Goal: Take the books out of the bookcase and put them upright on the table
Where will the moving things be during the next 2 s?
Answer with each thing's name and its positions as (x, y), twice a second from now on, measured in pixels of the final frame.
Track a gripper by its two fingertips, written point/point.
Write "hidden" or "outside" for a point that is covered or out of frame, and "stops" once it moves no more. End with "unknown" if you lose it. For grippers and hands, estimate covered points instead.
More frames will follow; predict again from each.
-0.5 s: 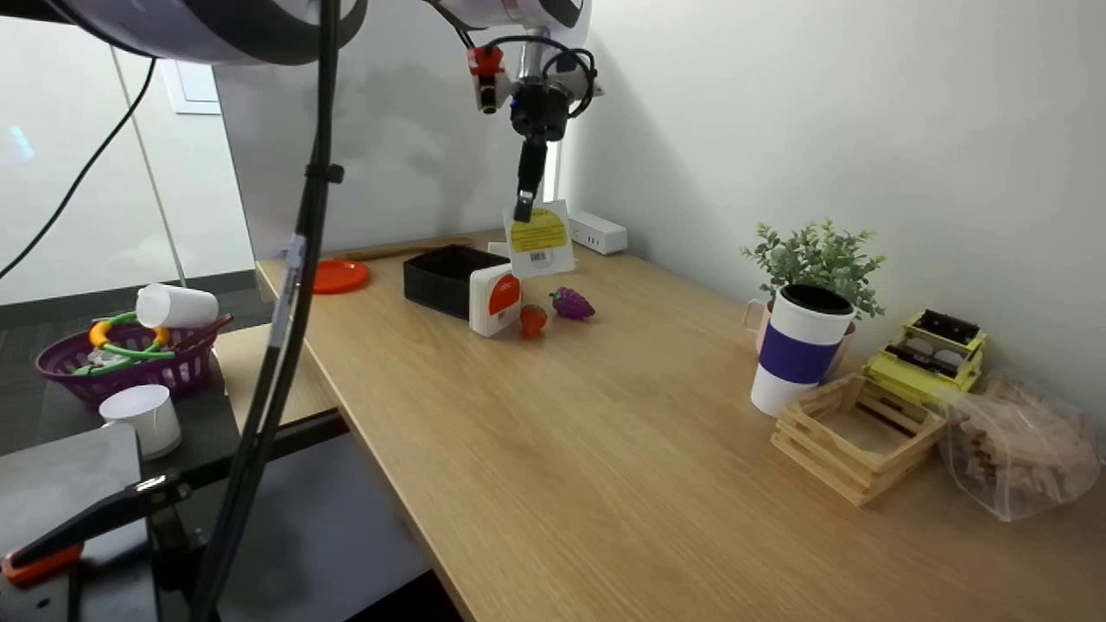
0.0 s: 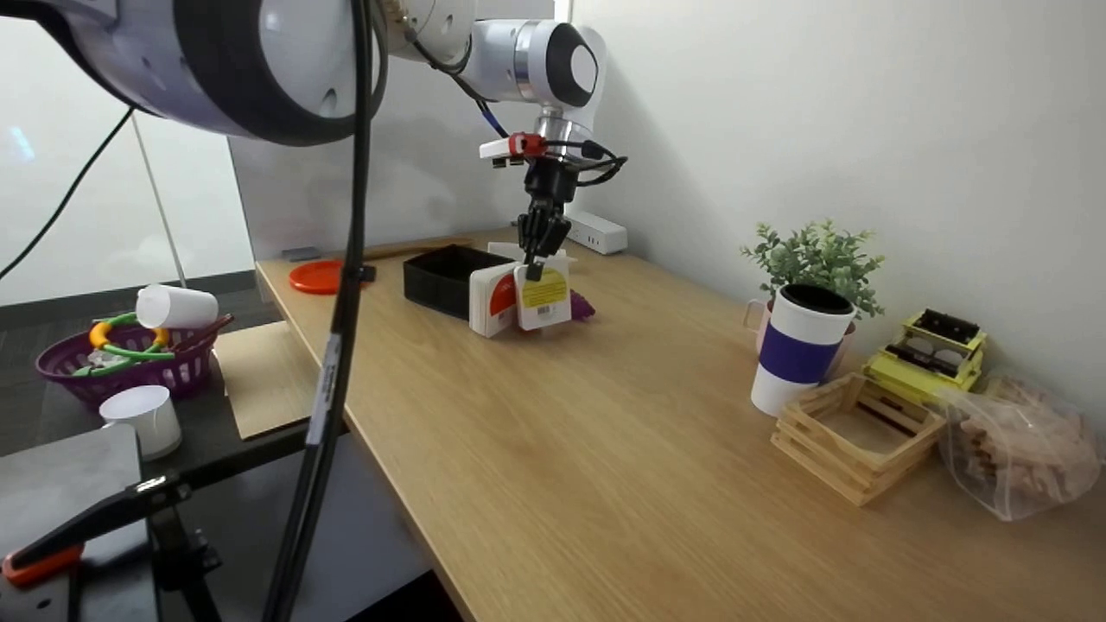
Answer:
gripper: (533, 279)/(529, 278) (524, 286)/(519, 284) (525, 286)/(517, 283) (531, 285)/(500, 274) (517, 251)/(478, 241)

